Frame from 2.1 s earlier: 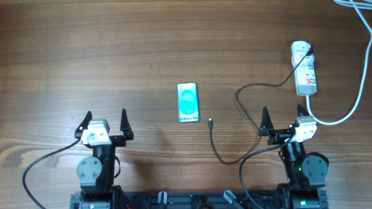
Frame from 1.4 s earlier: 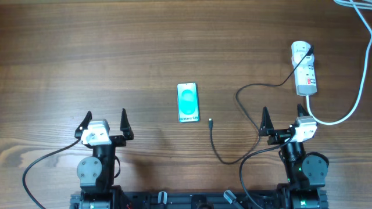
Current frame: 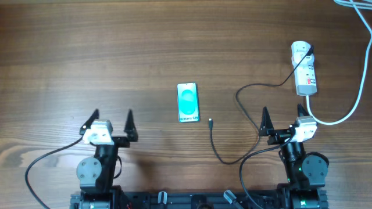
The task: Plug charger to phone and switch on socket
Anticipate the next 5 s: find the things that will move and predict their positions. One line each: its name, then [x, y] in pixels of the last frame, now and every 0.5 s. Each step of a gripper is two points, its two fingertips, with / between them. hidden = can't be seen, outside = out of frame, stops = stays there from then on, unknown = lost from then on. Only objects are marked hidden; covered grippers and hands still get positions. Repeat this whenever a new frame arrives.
robot's left gripper: [98, 110]/[129, 110] [123, 104]/[153, 125] [113, 102]/[145, 120] [127, 92]/[153, 98] [153, 92]/[185, 91] [162, 85]/[192, 83] [171, 90]/[199, 86] [177, 95]/[204, 91] [175, 104]/[201, 100] stops

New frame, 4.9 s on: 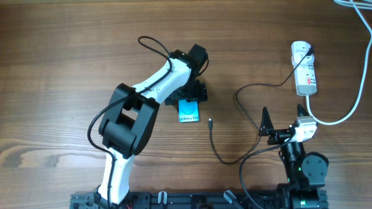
Galaxy phone with turquoise screen: [188, 102] [188, 102] [188, 102] [188, 102] [189, 103] [191, 104] [195, 100] [202, 86] [200, 77] [196, 71] [189, 68]
robot's left gripper: [174, 104]/[200, 101] [175, 102]/[201, 99] [175, 102]/[201, 100] [176, 102]/[199, 100] [178, 102]/[197, 101] [178, 103]/[196, 102] [190, 100]/[208, 95] [200, 90]/[210, 76] [197, 78]/[200, 60] [193, 77]/[196, 58] [185, 73]/[186, 53]

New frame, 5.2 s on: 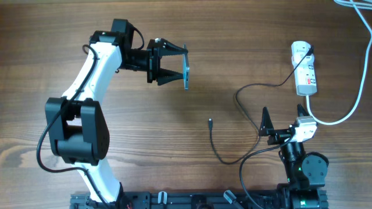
robot's right gripper: [265, 108]/[297, 105] [265, 108]/[297, 105] [265, 108]/[297, 105] [265, 108]/[297, 105] [265, 108]/[297, 105] [265, 108]/[296, 105] [267, 109]/[270, 105] [268, 102]/[288, 109] [263, 105]/[288, 112] [249, 100]/[275, 101] [186, 100]/[219, 92]

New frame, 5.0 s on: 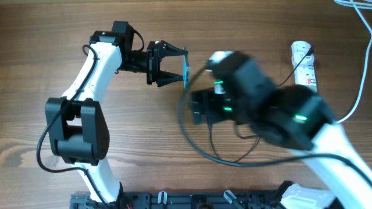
robot's right gripper: [186, 100]/[219, 92] [170, 83]/[203, 80] [230, 52]/[267, 62] [275, 56]/[310, 73] [266, 59]/[300, 72] [257, 62]/[291, 73] [218, 78]/[242, 74] [221, 73]/[249, 71] [212, 82]/[236, 75] [199, 82]/[222, 73] [171, 83]/[198, 79]

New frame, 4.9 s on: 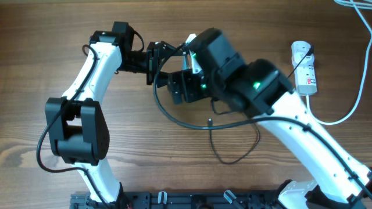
robot's left gripper: [185, 76]/[186, 55] [185, 76]/[186, 55] [185, 76]/[186, 55] [185, 76]/[186, 55] [185, 76]/[186, 55] [184, 79]/[186, 51] [185, 75]/[185, 53] [185, 72]/[185, 56] [185, 69]/[185, 60] stops
robot's right gripper: [169, 85]/[199, 77] [176, 78]/[194, 77] [176, 72]/[190, 72] [180, 70]/[191, 70] [181, 71]/[187, 71] [186, 70]/[187, 70] [197, 64]/[198, 65] [190, 66]/[190, 67] stops

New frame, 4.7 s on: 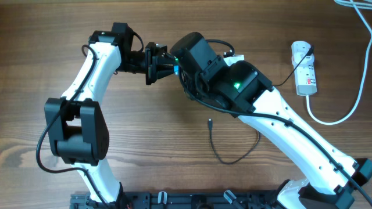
Galaxy phone with turquoise screen: [185, 68] [185, 68] [185, 68] [175, 66] [167, 64] [168, 63] [168, 62] [168, 62] [162, 60] [152, 56] [149, 55]
robot's left gripper: [185, 68]/[185, 62] [185, 68]/[185, 62] [184, 65]/[184, 65] [171, 62]/[171, 61] [165, 63]/[165, 63] [165, 61]/[165, 61] [165, 61]/[165, 60] [165, 61]/[165, 60] [164, 60]/[164, 60] [147, 55]/[147, 54] [146, 55]/[146, 54]
robot's right gripper: [189, 67]/[189, 68] [188, 67]/[188, 68] [184, 59]/[189, 77] [207, 41]/[230, 69] [243, 75]/[277, 88] [231, 93]/[261, 100] [221, 104]/[249, 109] [219, 115]/[235, 116] [208, 122]/[225, 123] [209, 124]/[224, 125] [206, 126]/[220, 126]

